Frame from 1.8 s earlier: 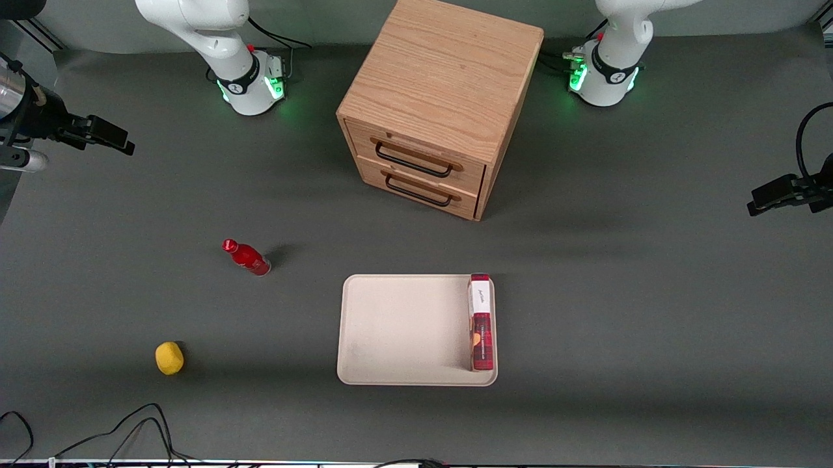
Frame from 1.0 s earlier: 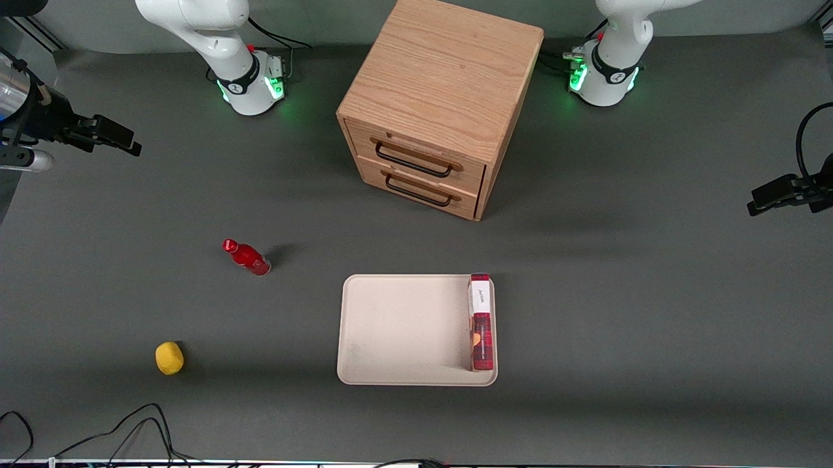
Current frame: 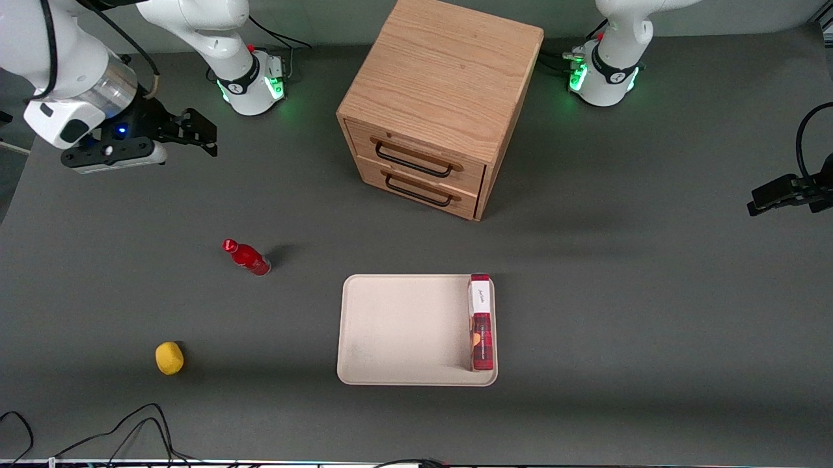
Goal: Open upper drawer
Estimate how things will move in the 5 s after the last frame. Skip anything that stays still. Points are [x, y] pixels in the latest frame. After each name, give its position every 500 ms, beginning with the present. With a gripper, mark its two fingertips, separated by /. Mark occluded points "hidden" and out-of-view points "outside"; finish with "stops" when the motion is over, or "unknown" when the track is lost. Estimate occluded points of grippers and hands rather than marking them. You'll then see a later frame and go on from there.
gripper: [166, 160]/[214, 153] [190, 154]/[239, 141] [234, 172]/[275, 146] [301, 192]/[334, 158] [354, 188]/[379, 150] [379, 179]/[402, 141] [388, 195]/[409, 157] [391, 195]/[412, 158] [392, 198]/[412, 162] stops

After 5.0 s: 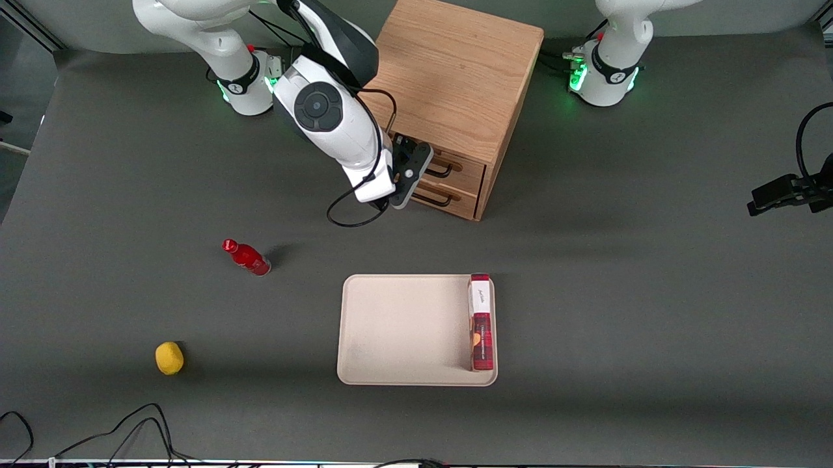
wooden upper drawer with black handle: [433, 108] [433, 109] [428, 120] [424, 129] [421, 137] [418, 144] [414, 153] [410, 163] [407, 172] [403, 180] [399, 188]
gripper: [393, 200]/[413, 165] [395, 204]/[414, 169] [388, 218]/[408, 183] [385, 227]/[407, 192] [383, 236]/[405, 201] [379, 242]/[401, 208] [371, 252]/[394, 217] [368, 263]/[392, 228] [362, 275]/[386, 240] [358, 284]/[383, 249] [352, 293]/[378, 258]

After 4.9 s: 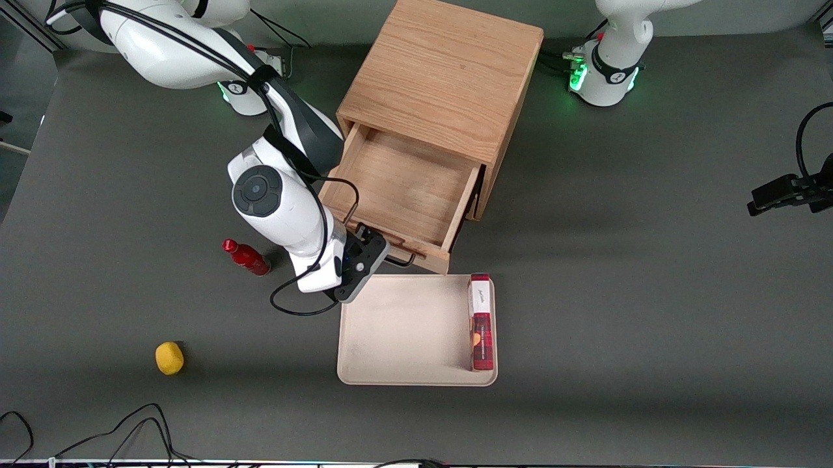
wooden upper drawer with black handle: [400, 187] [397, 193] [396, 197] [394, 200] [393, 203] stops
gripper: [352, 292]/[378, 257] [348, 297]/[375, 263] [347, 299]/[373, 265] [340, 303]/[367, 268] [334, 300]/[362, 265] [325, 292]/[354, 256] [296, 265]/[327, 228] [238, 218]/[275, 186] [165, 188]/[209, 171] [105, 192]/[147, 187] [79, 181]/[118, 181]

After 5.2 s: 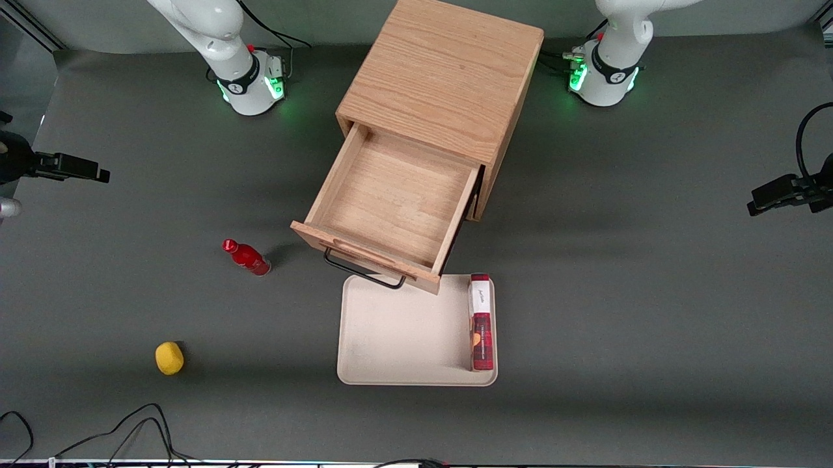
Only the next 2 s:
gripper: [66, 176]/[107, 178] [78, 175]/[122, 175] [83, 173]/[129, 177] [80, 176]/[125, 183] [76, 175]/[122, 180]

